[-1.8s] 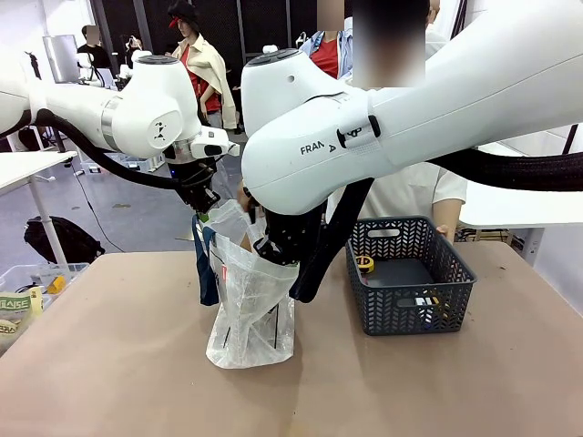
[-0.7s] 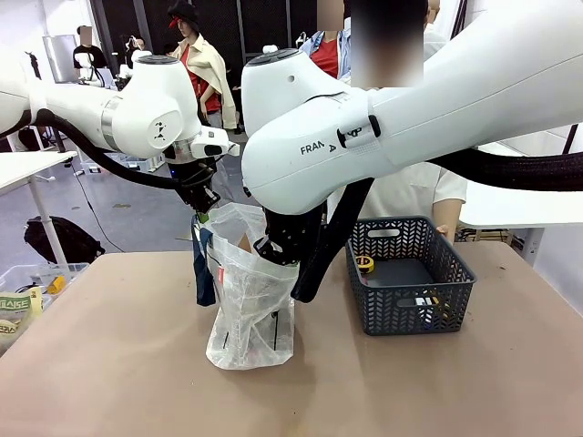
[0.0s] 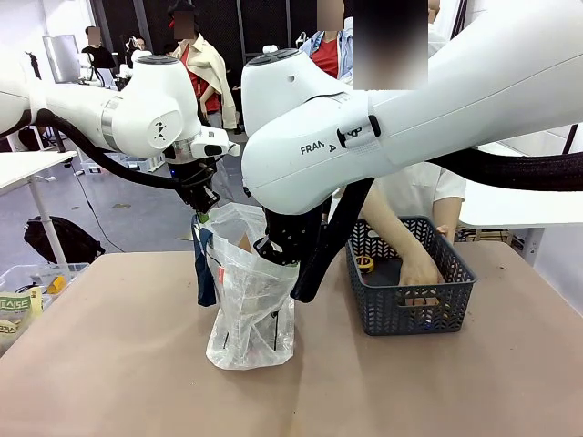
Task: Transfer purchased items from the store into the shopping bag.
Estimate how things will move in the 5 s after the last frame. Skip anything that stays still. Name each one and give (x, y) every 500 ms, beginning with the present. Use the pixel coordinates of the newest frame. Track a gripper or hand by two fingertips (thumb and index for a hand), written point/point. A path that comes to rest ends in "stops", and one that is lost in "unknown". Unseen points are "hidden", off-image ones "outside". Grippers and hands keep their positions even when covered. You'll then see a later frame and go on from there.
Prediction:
yellow tape measure: (364, 264) (364, 264) (364, 264) (364, 264) (364, 264) hidden (365, 264) (364, 262) (363, 260) hidden (254, 217)
small white, blue and yellow item: (429, 308) (409, 291) hidden hidden hidden hidden hidden hidden hidden hidden hidden
hand on the left: (439, 293)/(432, 306) (415, 283)/(406, 290) (356, 260)/(348, 267) (297, 237)/(290, 243) (325, 218)/(316, 225) (380, 261)/(375, 273) (387, 264)/(376, 273) (382, 263)/(371, 272) (371, 252)/(361, 263) (328, 206)/(317, 214) (260, 213)/(245, 219)

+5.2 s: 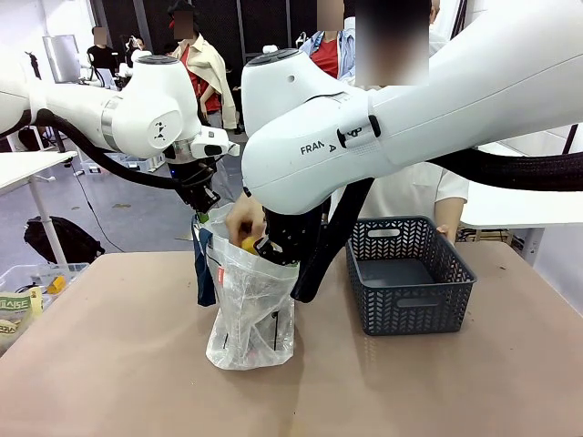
dark gray plastic basket: (410, 276) (410, 276) (408, 275) (400, 262) (413, 239) (445, 214) (468, 197) (489, 183) (510, 169) (516, 175) (518, 178)
hand on the left: (258, 239)/(237, 247) outside (345, 228)/(347, 259) (341, 217)/(344, 244) (355, 203)/(361, 223) (382, 192)/(393, 206) (414, 179)/(431, 191) (447, 167)/(470, 178) (481, 155)/(510, 164) (499, 157)/(525, 168) (499, 167)/(516, 180)
hand on the right: (437, 229)/(450, 249) (437, 229)/(450, 249) (437, 228)/(447, 249) (429, 216)/(438, 236) outside outside outside outside outside outside (467, 158)/(475, 169)
robot's left gripper: (205, 221)/(205, 221) (205, 221)/(205, 221) (220, 225)/(220, 225) (229, 229)/(229, 229) (238, 225)/(238, 225) (244, 231)/(242, 232) (250, 224)/(242, 231) (254, 223)/(246, 234) (253, 223)/(248, 235) (252, 223)/(249, 238) (256, 220)/(254, 235)
robot's right gripper: (293, 274)/(293, 274) (293, 274)/(293, 274) (278, 273)/(277, 274) (259, 274)/(259, 275) (243, 283)/(243, 283) (232, 285)/(232, 285) (226, 285)/(226, 286) (223, 287)/(223, 288) (220, 290)/(220, 290) (218, 292)/(218, 292) (212, 294)/(212, 295)

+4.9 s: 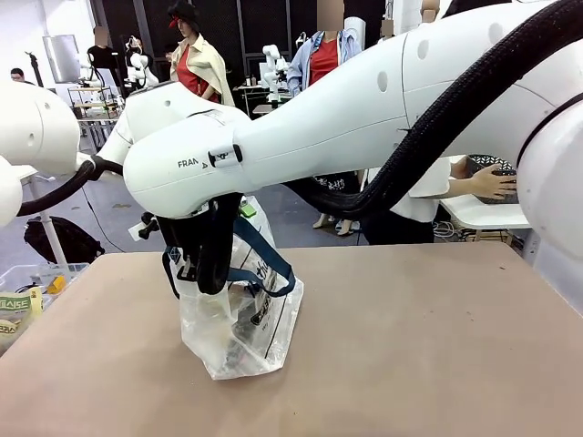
hand on the left: (500, 165)/(517, 178) (496, 178)/(509, 191) stops
robot's left gripper: (255, 220)/(253, 235) (261, 223)/(256, 233) (260, 223)/(251, 230) (253, 214)/(239, 216) (245, 200)/(228, 199) (241, 204)/(222, 202) (242, 214)/(223, 213) (242, 218)/(223, 217) (239, 215)/(219, 213) (236, 210)/(216, 206) (230, 215)/(210, 211)

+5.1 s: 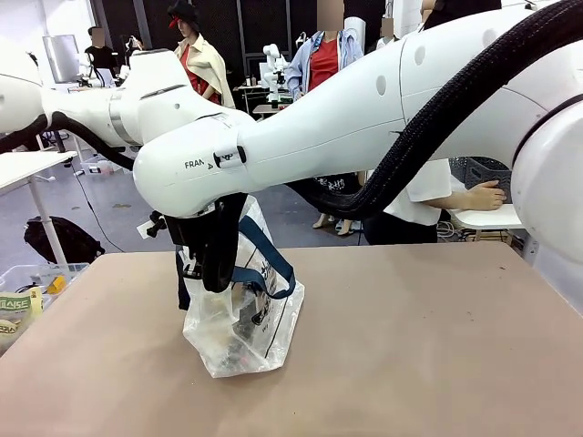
hand on the right: outside outside (453, 171)/(456, 177) (452, 179)/(456, 187) (453, 180)/(456, 187) (453, 180)/(458, 187) (455, 181)/(460, 188) stops
robot's left gripper: (230, 216)/(209, 213) (238, 232)/(219, 228) (237, 235)/(222, 231) (241, 232)/(228, 231) (246, 231)/(234, 232) (243, 230)/(234, 233) (243, 228)/(236, 233) (247, 228)/(241, 235) (248, 225)/(244, 235) (246, 222)/(244, 235) (245, 217)/(246, 231)

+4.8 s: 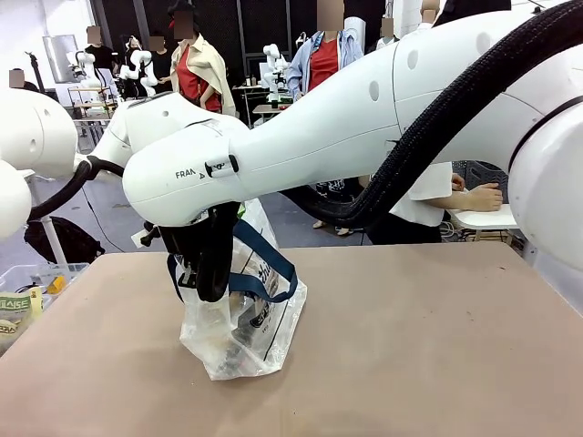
robot's left gripper: (244, 218)/(244, 233) (252, 216)/(250, 227) (256, 224)/(250, 231) (256, 229)/(252, 233) (254, 232)/(254, 233) (254, 233)/(253, 233) (254, 233)/(254, 233) (255, 233)/(255, 233) (256, 234)/(256, 234) stops
robot's right gripper: (215, 301)/(215, 301) (214, 302)/(213, 302) (214, 302)/(213, 303) (214, 302)/(214, 302) (214, 302)/(214, 302) (214, 302)/(214, 302) (218, 294)/(207, 307) (222, 262)/(194, 290) (239, 216)/(202, 241) (357, 165)/(317, 177) (518, 185)/(470, 194)

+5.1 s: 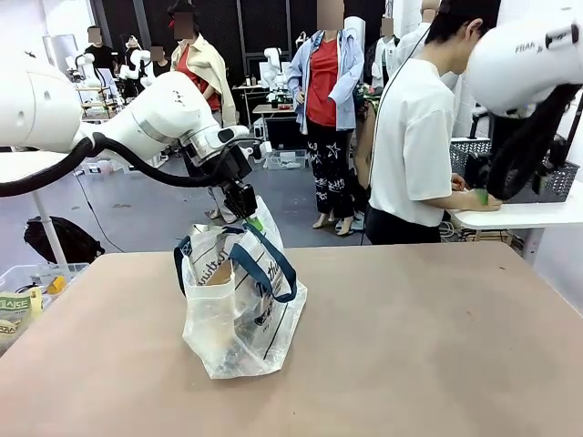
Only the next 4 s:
translucent shopping bag with blue handles: (241, 294) (230, 279) (219, 264) (183, 254) (130, 248) (91, 246) (94, 246) (98, 244) (98, 243)
robot's left gripper: (261, 233)/(260, 233) (260, 227)/(259, 227) (227, 190)/(226, 190) (170, 173)/(169, 173) (103, 164)/(102, 164) (82, 168)/(81, 168) (117, 189)/(107, 190) (128, 158)/(100, 160) (177, 132)/(145, 135)
robot's right gripper: (534, 195)/(484, 203) (543, 214)/(492, 217) stops

